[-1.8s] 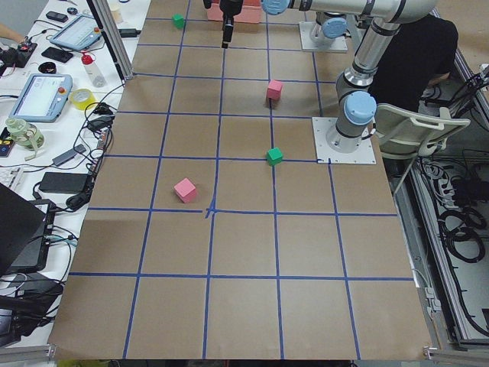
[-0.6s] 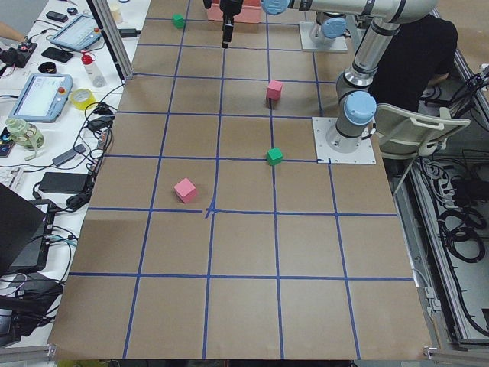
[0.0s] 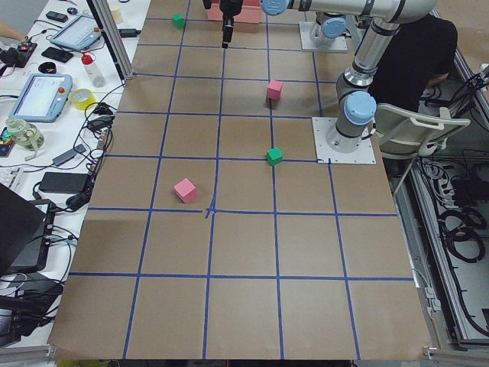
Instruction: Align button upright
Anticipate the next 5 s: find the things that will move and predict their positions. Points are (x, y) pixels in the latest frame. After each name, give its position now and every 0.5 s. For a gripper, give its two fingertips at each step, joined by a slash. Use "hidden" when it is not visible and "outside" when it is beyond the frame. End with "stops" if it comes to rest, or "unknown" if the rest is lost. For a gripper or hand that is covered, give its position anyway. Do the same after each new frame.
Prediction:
robot's right gripper: outside outside outside outside (229, 3)/outside (231, 8)/outside (233, 13)/(237, 5) (234, 11)/(235, 8) outside outside (212, 13)/(213, 9)

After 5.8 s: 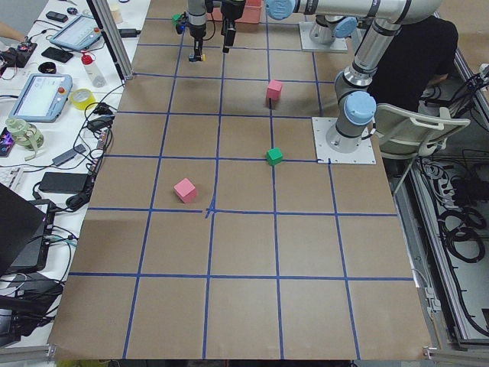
yellow-capped black push button: (196, 58) (199, 71) (200, 77) stops
robot's left gripper: (225, 53)/(224, 37) (227, 54)/(225, 39) (227, 54)/(225, 39) (227, 55)/(225, 39) (229, 61)/(227, 46) (234, 67)/(233, 52) (229, 70)/(227, 55) (223, 73)/(222, 58) (218, 76)/(216, 62) (215, 80)/(213, 67) (209, 80)/(210, 69)
robot's right gripper: (201, 60)/(202, 57) (202, 75)/(203, 71) (204, 78)/(204, 74) (205, 73)/(207, 62) (208, 45)/(211, 35) (222, 7)/outside (226, 1)/outside outside stops

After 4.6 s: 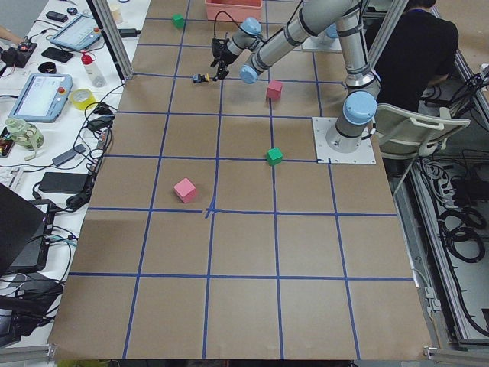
robot's left gripper: (214, 81)/(212, 68) (209, 80)/(210, 69) (207, 81)/(208, 72) (206, 82)/(206, 77) (197, 80)/(198, 74) (210, 74)/(208, 68) (221, 63)/(215, 58) (223, 61)/(217, 58) (225, 67)/(218, 63) (226, 68)/(217, 63) (218, 62)/(205, 51)

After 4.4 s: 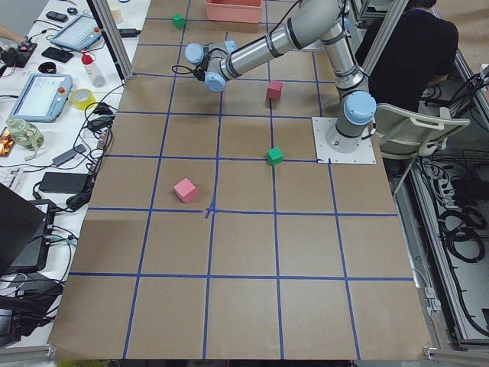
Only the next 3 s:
robot's left gripper: (225, 68)/(218, 64) (220, 65)/(206, 54) (218, 48)/(209, 31) (228, 41)/(227, 24) (231, 40)/(233, 23) (232, 42)/(234, 27) (238, 45)/(240, 30)

